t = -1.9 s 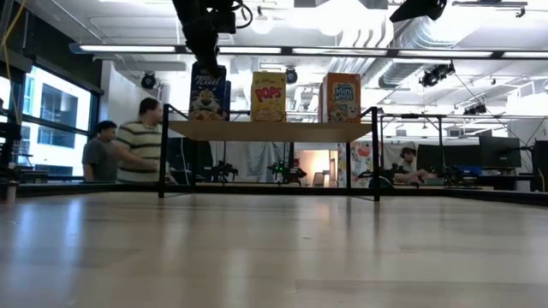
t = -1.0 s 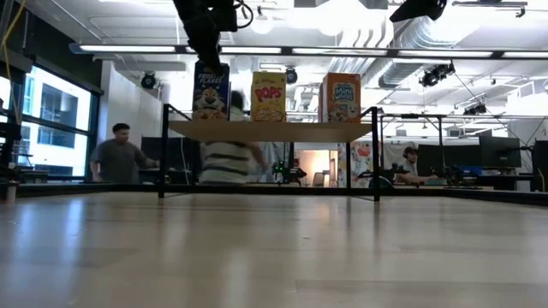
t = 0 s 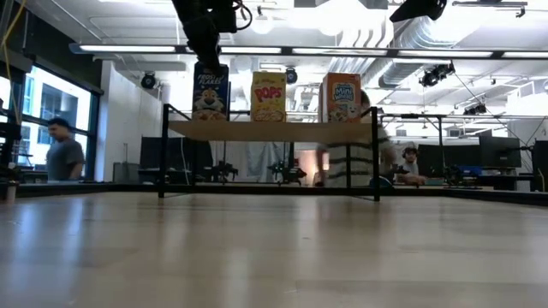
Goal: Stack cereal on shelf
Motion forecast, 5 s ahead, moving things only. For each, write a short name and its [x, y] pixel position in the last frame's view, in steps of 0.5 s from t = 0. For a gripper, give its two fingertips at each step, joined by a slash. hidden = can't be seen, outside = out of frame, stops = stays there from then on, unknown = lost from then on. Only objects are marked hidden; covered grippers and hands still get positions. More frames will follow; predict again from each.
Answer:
robot's left gripper: [222, 81]/[220, 78] [223, 85]/[222, 82] [223, 85]/[222, 83] [222, 87]/[220, 84] [222, 83]/[221, 81] [220, 71]/[219, 68] [213, 56]/[214, 50] [203, 40]/[204, 27] [195, 25]/[194, 6] [193, 17]/outside [192, 16]/outside
robot's right gripper: outside/[391, 20] outside/[391, 20] outside/[391, 20] outside/[391, 20] outside/[391, 20] outside/[391, 20] outside/[391, 20] outside/[391, 20] [408, 10]/[398, 26] [410, 15]/[399, 28] outside/[403, 11]

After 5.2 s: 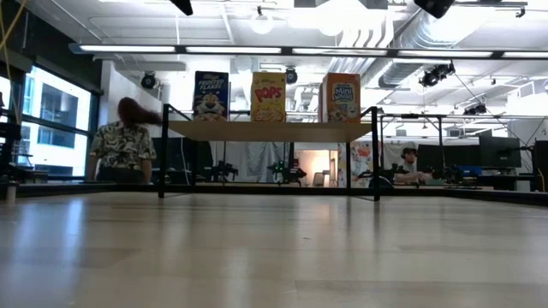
yellow Corn Pops cereal box: hidden hidden hidden hidden hidden hidden hidden hidden hidden [470, 19] [410, 18]
robot's left gripper: [192, 16]/outside [195, 15]/outside [203, 11]/outside [204, 11]/outside [205, 11]/outside [221, 3]/outside [222, 2]/outside [223, 3]/outside [229, 18]/outside [230, 9]/outside [236, 0]/outside
robot's right gripper: outside outside outside outside outside outside outside outside outside outside/[491, 1] outside

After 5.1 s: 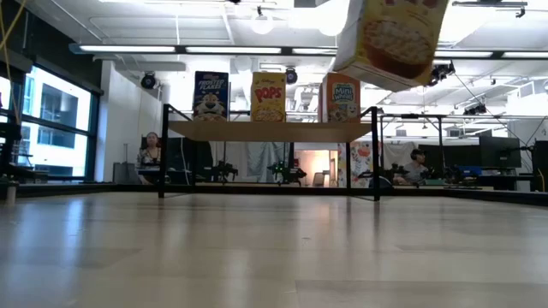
yellow Corn Pops cereal box: [396, 18] [379, 34] [356, 50] [327, 50] [305, 41] [296, 35] [293, 33] [293, 33] [287, 36] [282, 44] [277, 59]
robot's left gripper: [240, 3]/outside [253, 36]/[255, 21] [284, 31]/[287, 8] [292, 27]/[296, 3] [292, 28]/[298, 2] [292, 28]/[296, 9] [292, 30]/[295, 14] [292, 28]/[295, 14] [286, 34]/[288, 21] [287, 40]/[291, 31] [269, 47]/[274, 39]
robot's right gripper: outside outside/[384, 11] [367, 25]/[358, 34] [338, 30]/[334, 39] [318, 12]/[315, 24] [312, 7]/[310, 20] [310, 6]/[309, 19] [310, 2]/[307, 18] outside/[313, 9] outside outside

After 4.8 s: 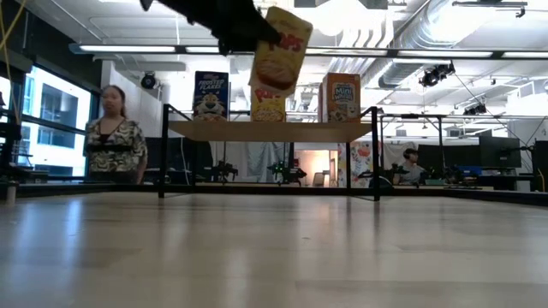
yellow Corn Pops cereal box: [280, 52] [274, 67] [272, 77] [271, 86] stops
robot's left gripper: [277, 49]/[282, 40] [269, 62]/[273, 54] [269, 81]/[273, 73] [267, 82]/[271, 75] stops
robot's right gripper: outside outside outside/[384, 2] [405, 37]/[389, 54] [405, 57]/[390, 72] [409, 90]/[395, 100] [421, 76]/[408, 86] [425, 92]/[411, 102] [424, 98]/[412, 107] stops

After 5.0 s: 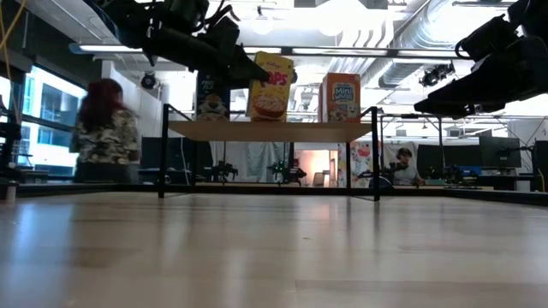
robot's left gripper: [266, 84]/[270, 77] [263, 86]/[268, 80] [264, 87]/[269, 81] [261, 90]/[269, 83] [260, 91]/[271, 83] [258, 89]/[271, 83] [251, 83]/[266, 79] [246, 82]/[263, 79] [239, 81]/[257, 77] [245, 81]/[263, 78] [249, 79]/[266, 76]

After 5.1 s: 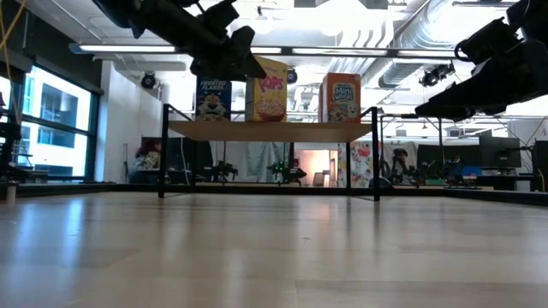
robot's left gripper: [249, 79]/[266, 75] [252, 79]/[268, 75] [257, 79]/[273, 74] [245, 87]/[262, 87] [251, 78]/[268, 77] [252, 81]/[269, 79] [252, 65]/[271, 62] [267, 85]/[285, 81] [266, 88]/[283, 86] [260, 80]/[277, 78] [244, 44]/[258, 31]

